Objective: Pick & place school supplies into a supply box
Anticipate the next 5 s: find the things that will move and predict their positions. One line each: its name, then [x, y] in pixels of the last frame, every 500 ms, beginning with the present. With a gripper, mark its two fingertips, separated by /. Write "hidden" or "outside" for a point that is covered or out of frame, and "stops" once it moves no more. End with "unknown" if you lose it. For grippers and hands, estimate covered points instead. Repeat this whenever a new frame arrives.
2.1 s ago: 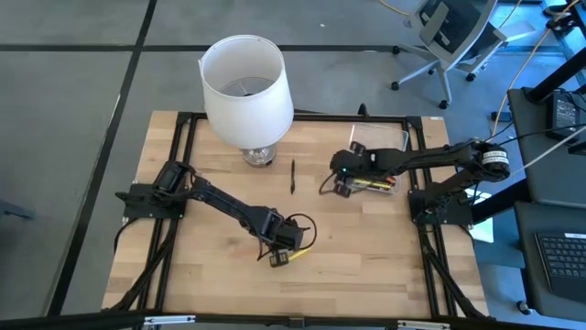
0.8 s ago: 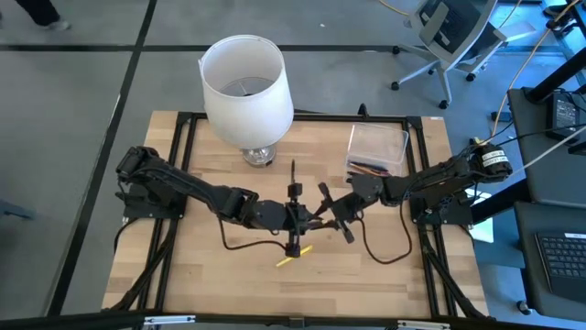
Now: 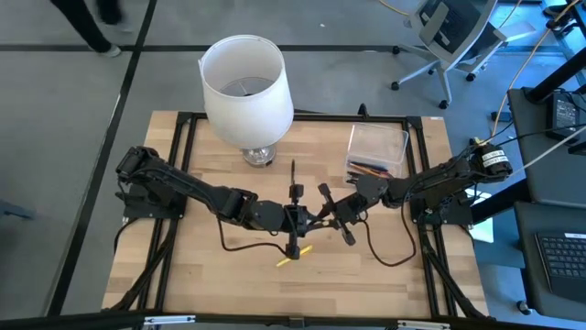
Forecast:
clear plastic supply box: [375, 159] [375, 159] [376, 157] [381, 154] [386, 150] stops
black and yellow pen: [317, 224] [320, 221] [320, 211] hidden hidden hidden hidden hidden hidden hidden hidden
robot's left gripper: [324, 220]/[324, 222] [318, 214]/[317, 223] [281, 208]/[282, 216] [278, 197]/[281, 205] [264, 201]/[267, 207] [267, 200]/[270, 206] [268, 200]/[271, 206] [268, 201]/[271, 206] [277, 201]/[280, 206] [288, 188]/[292, 192] [292, 182]/[297, 185]
robot's right gripper: [309, 229]/[308, 227] [307, 225]/[306, 223] [314, 196]/[314, 194] [350, 176]/[350, 174] [353, 167]/[353, 166] [377, 162]/[378, 160] [380, 167]/[381, 165] [376, 168]/[376, 166] [375, 169]/[376, 164] [368, 162]/[372, 154] [365, 165]/[369, 158]

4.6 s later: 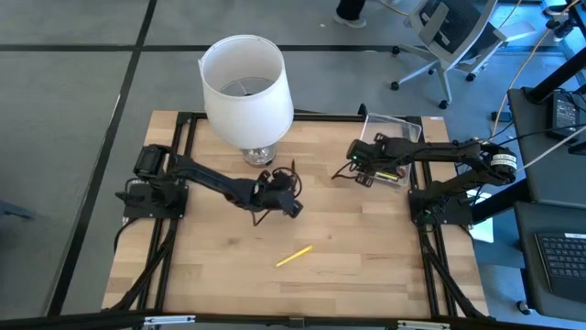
dark pen: [293, 176] [293, 176] [293, 176] hidden hidden hidden hidden [299, 208] stops
robot's left gripper: [291, 186]/[295, 190] [291, 180]/[297, 185] [289, 176]/[299, 182] [291, 180]/[299, 184] [290, 184]/[292, 186] [293, 192]/[294, 193] [284, 196]/[285, 198] [291, 205]/[292, 207] [296, 208]/[296, 210] stops
robot's right gripper: [366, 164]/[370, 156] [365, 165]/[369, 158] [365, 165]/[369, 158] [365, 165]/[369, 158] [365, 166]/[369, 158] [349, 168]/[353, 160] [317, 191]/[318, 182] [312, 205]/[310, 194] [311, 209]/[308, 198] [313, 213]/[310, 202] [304, 217]/[300, 207]

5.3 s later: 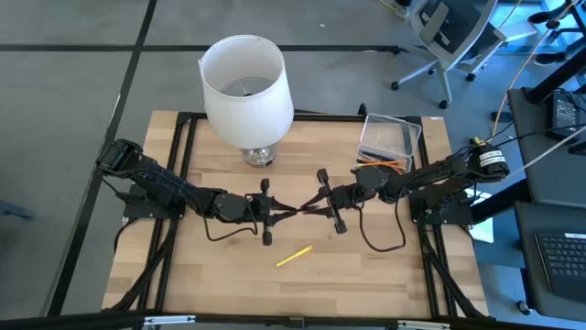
robot's left gripper: [296, 208]/[296, 211] [294, 206]/[294, 213] [286, 205]/[287, 212] [286, 204]/[287, 212] [285, 210]/[287, 217] [293, 232]/[292, 239] [293, 232]/[292, 239] [289, 245]/[287, 253] [290, 245]/[291, 254] [303, 246]/[303, 254] [301, 250]/[301, 258]
robot's right gripper: [303, 215]/[301, 209] [302, 213]/[301, 210] [338, 175]/[339, 173] [374, 160]/[375, 158] [382, 161]/[383, 159] [380, 162]/[381, 160] [373, 167]/[376, 163] stops

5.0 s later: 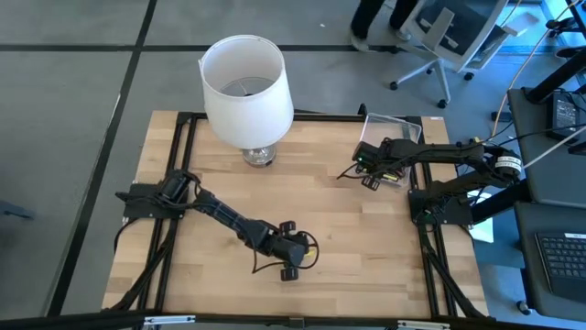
yellow marker: [297, 258] hidden hidden [292, 223] [302, 214] [307, 210] [307, 211] [308, 211] hidden hidden hidden
robot's left gripper: [301, 250]/[301, 258] [296, 248]/[296, 250] [283, 233]/[283, 235] [293, 224]/[293, 226] [306, 209]/[305, 213] [310, 207]/[310, 210] [310, 208]/[310, 211] [307, 206]/[306, 212] [289, 206]/[289, 211] stops
robot's right gripper: [373, 168]/[376, 163] [373, 159]/[377, 154] [343, 178]/[345, 172] [325, 198]/[324, 191] [321, 202]/[321, 195] [311, 211]/[310, 204] [300, 218]/[299, 211] [301, 214]/[300, 211] [347, 171]/[347, 169] [384, 168]/[385, 167] [387, 170]/[389, 167]

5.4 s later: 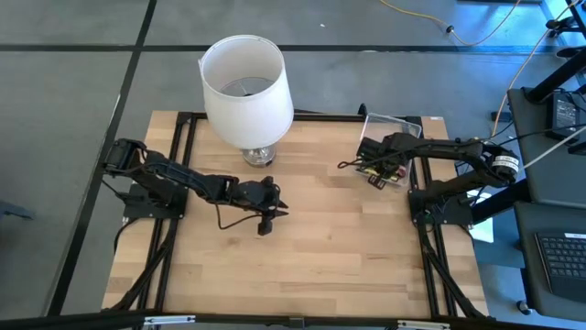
clear plastic supply box: [387, 150] [387, 150] [387, 150] [387, 150] [387, 150] [388, 151] [379, 159] [362, 175] [334, 188] [304, 202] [298, 204]
yellow marker: [375, 170] [375, 167] [375, 163] hidden hidden hidden hidden [349, 189] [324, 201] [297, 214] [291, 216]
robot's left gripper: [288, 208]/[289, 213] [268, 199]/[267, 204] [251, 187]/[251, 192] stops
robot's right gripper: [385, 170]/[387, 167] [350, 166]/[352, 162] [354, 165]/[356, 161] [362, 168]/[364, 164] [362, 177]/[364, 173] [364, 179]/[364, 178] [356, 184]/[356, 184] [339, 203]/[339, 203] [306, 223]/[306, 223] [282, 237]/[282, 237] [282, 242]/[282, 239]

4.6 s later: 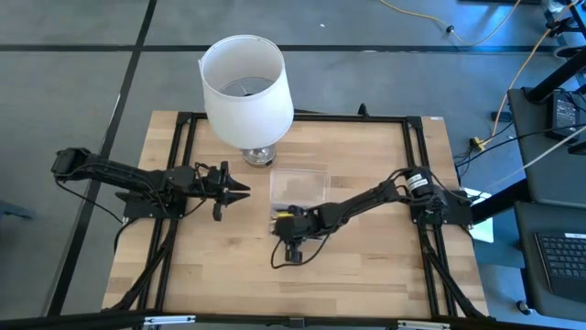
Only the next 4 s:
clear plastic supply box: [299, 204] [298, 204] [298, 204] [298, 204] [293, 204] [294, 204] [295, 205] [296, 213] [296, 216]
robot's left gripper: [251, 189]/[250, 194] [251, 189]/[250, 194] [250, 179]/[251, 184] [251, 175]/[253, 178] [251, 169]/[251, 170] [257, 173]/[257, 173] [273, 172]/[273, 172] [281, 191]/[281, 191] [281, 194]/[281, 194]

